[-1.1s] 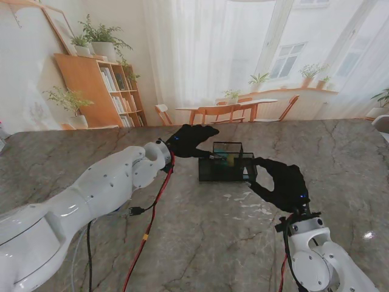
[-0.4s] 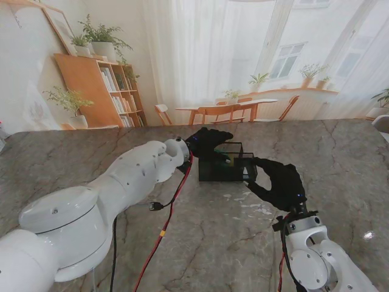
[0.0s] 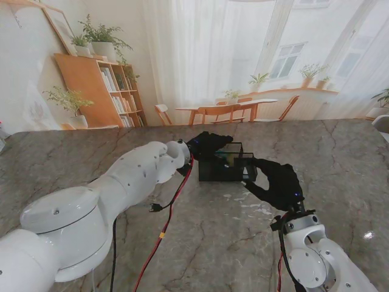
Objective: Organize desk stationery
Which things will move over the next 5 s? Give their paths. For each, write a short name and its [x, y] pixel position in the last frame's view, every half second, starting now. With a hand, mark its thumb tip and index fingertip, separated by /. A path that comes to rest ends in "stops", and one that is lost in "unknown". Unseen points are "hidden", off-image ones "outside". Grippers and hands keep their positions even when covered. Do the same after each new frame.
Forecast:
black mesh desk organizer: [227, 164] [227, 164] [227, 165] [225, 169] [223, 174] [216, 175] [205, 177] [194, 181] [187, 186] [180, 190] [171, 194]
left robot hand: [228, 165]/[232, 138] [226, 166]/[233, 142] [224, 164]/[233, 147] [221, 164]/[230, 153] [218, 169]/[224, 161] [210, 170]/[215, 163] [199, 171]/[203, 165] [188, 176]/[193, 170] [180, 181]/[185, 175] [171, 186]/[177, 180] [163, 190]/[168, 184]

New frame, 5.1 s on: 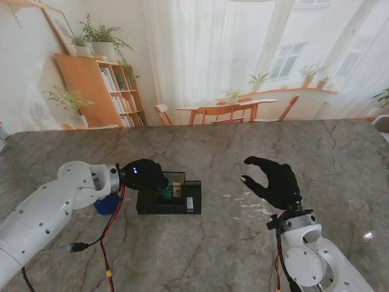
black mesh desk organizer: [169, 195] [161, 197] [155, 198] stops
left robot hand: [161, 191]/[167, 184] [153, 194]/[159, 187] [148, 195]/[153, 188] [145, 195]/[151, 188] [144, 196]/[153, 188] [148, 202]/[162, 185] [153, 197]/[167, 177] [157, 174]/[165, 150] [147, 167]/[146, 141] [149, 184]/[147, 166] [154, 189]/[153, 174]
right robot hand: [241, 177]/[244, 161] [241, 177]/[244, 161] [241, 177]/[244, 161] [241, 177]/[244, 161] [239, 177]/[243, 161] [240, 177]/[243, 161] [241, 177]/[244, 161] [241, 176]/[244, 161] [240, 174]/[244, 158] [236, 172]/[240, 159] [236, 179]/[239, 169]

